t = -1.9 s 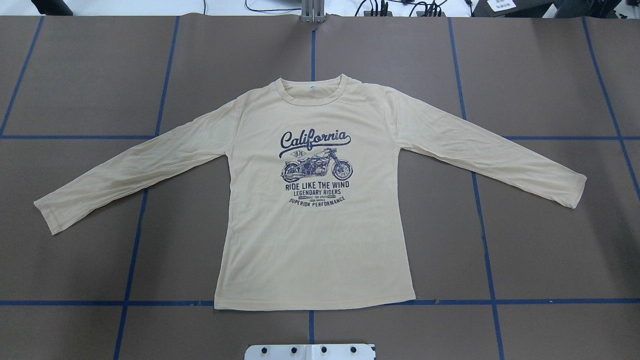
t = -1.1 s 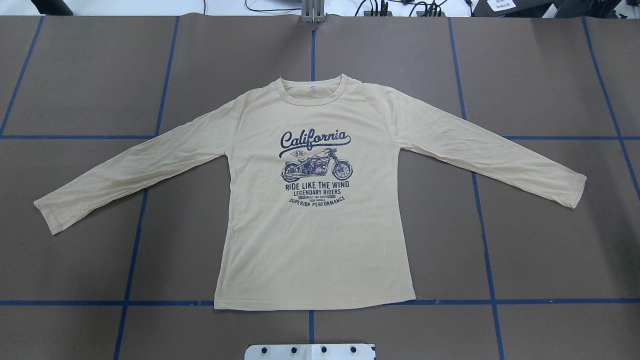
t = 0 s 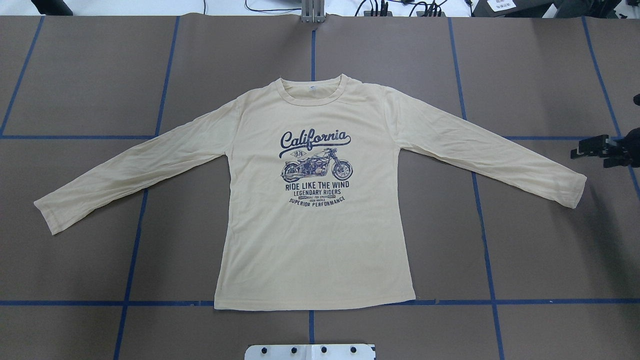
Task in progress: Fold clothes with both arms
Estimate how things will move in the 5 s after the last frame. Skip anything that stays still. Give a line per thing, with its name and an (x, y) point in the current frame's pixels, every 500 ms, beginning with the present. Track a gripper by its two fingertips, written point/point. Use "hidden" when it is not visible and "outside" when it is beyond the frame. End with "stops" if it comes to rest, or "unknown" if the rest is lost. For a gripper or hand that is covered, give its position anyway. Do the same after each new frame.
cream long-sleeve printed shirt: (313, 190) (313, 190) (313, 190) (313, 190) (313, 190) (309, 190) (299, 189) (290, 190) (286, 192) stops
robot's right gripper: (572, 156)/(602, 164) (559, 163)/(587, 172) (564, 168)/(590, 177) (571, 174)/(587, 179) (577, 175)/(577, 175) (538, 151)/(539, 151) (433, 114)/(433, 115) (322, 101)/(323, 102) (233, 116)/(234, 116) (211, 122)/(211, 123) (201, 90)/(209, 100)

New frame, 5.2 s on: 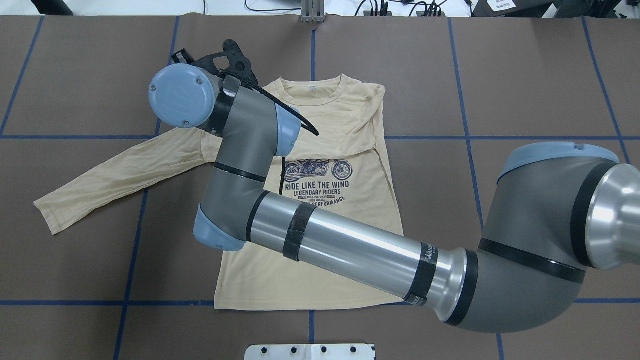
cream long-sleeve printed shirt: (285, 193) (285, 193) (285, 193) (285, 193) (285, 193) (285, 193) (285, 193) (285, 193) (291, 193) (301, 193) (307, 195)
robot's left gripper: outside outside outside outside/(18, 204) (14, 190)/(36, 202) (31, 193)/(49, 204) (35, 200)/(51, 210) (44, 209)/(45, 209) (73, 194)/(74, 194) (176, 154)/(176, 153) (284, 97)/(285, 97)
robot's right gripper: (198, 75)/(212, 97) (204, 71)/(226, 109) (267, 104)/(294, 135) (300, 114)/(328, 143) (303, 117)/(331, 145) (304, 118)/(333, 146) (305, 119)/(333, 147) (303, 121)/(332, 148) (324, 126)/(354, 153) (379, 136)/(411, 157) (460, 143)/(494, 154)

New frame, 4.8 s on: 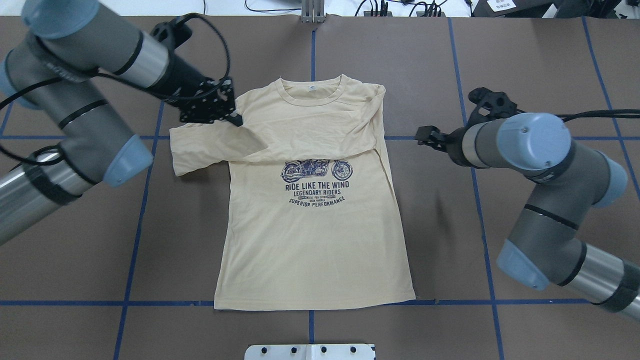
robot's left gripper: (238, 124)/(238, 124) (340, 73)/(340, 73) (386, 66)/(387, 66) (391, 69)/(396, 64) (372, 90)/(399, 66) (311, 109)/(337, 88) (261, 124)/(287, 104) (255, 128)/(281, 108) stops
robot's right gripper: (420, 141)/(453, 156) (509, 141)/(545, 147) (545, 146)/(579, 149) (545, 147)/(579, 150) (482, 156)/(511, 168) (404, 196)/(431, 219) (386, 238)/(412, 264) (391, 258)/(418, 285) (394, 269)/(420, 295) (395, 273)/(420, 298) (397, 277)/(422, 302)

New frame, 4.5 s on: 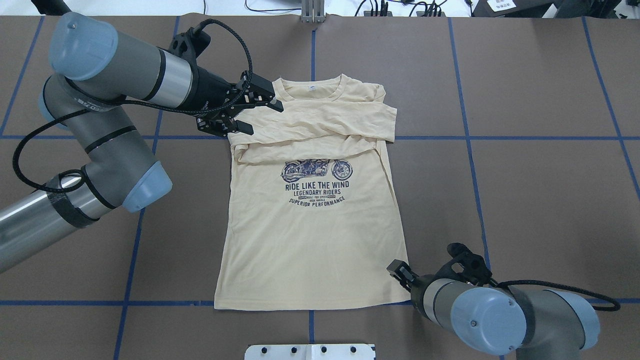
cream long-sleeve printed shirt: (313, 197) (313, 197) (313, 197) (313, 197) (314, 200) (317, 209) (319, 215) stops
robot's left gripper: (254, 129)/(281, 108) (254, 129)/(282, 108) (254, 127)/(282, 105) (254, 126)/(282, 105) (240, 135)/(267, 113) (210, 203)/(241, 185) (211, 288)/(245, 272) (207, 315)/(239, 300) (211, 316)/(238, 304) (224, 310)/(226, 310) (218, 313)/(228, 309)
robot's right gripper: (395, 273)/(420, 298) (397, 277)/(422, 302) (401, 282)/(418, 299) (407, 289)/(411, 293) (413, 295)/(413, 295) (417, 318)/(417, 318) (418, 328)/(418, 328) stops

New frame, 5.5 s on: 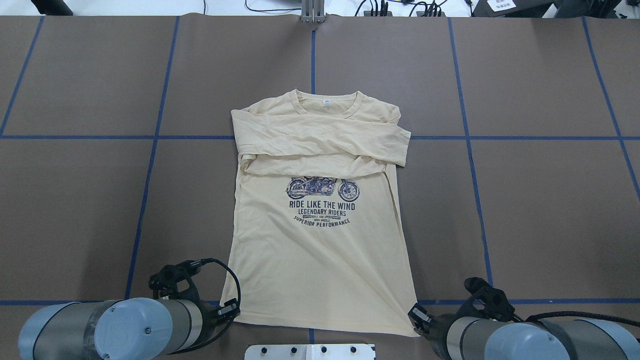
robot's left gripper: (214, 321)/(233, 312) (218, 327)/(230, 321) (222, 324)/(223, 324) (211, 329)/(229, 320) (214, 328)/(228, 321) (214, 328)/(228, 321) (214, 328)/(229, 321) (215, 328)/(228, 322) stops

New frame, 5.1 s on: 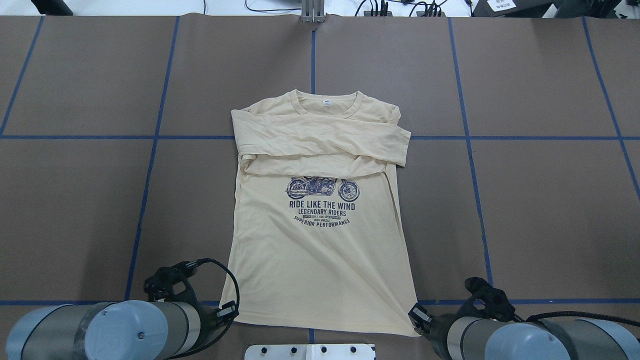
robot's left gripper: (223, 320)/(223, 320) (218, 322)/(218, 322) (210, 325)/(228, 317) (212, 327)/(235, 317) (216, 327)/(236, 318) (218, 326)/(238, 318) (219, 325)/(237, 317) (219, 322)/(237, 314) (219, 320)/(236, 313) (222, 319)/(236, 313) (235, 317)/(235, 317)

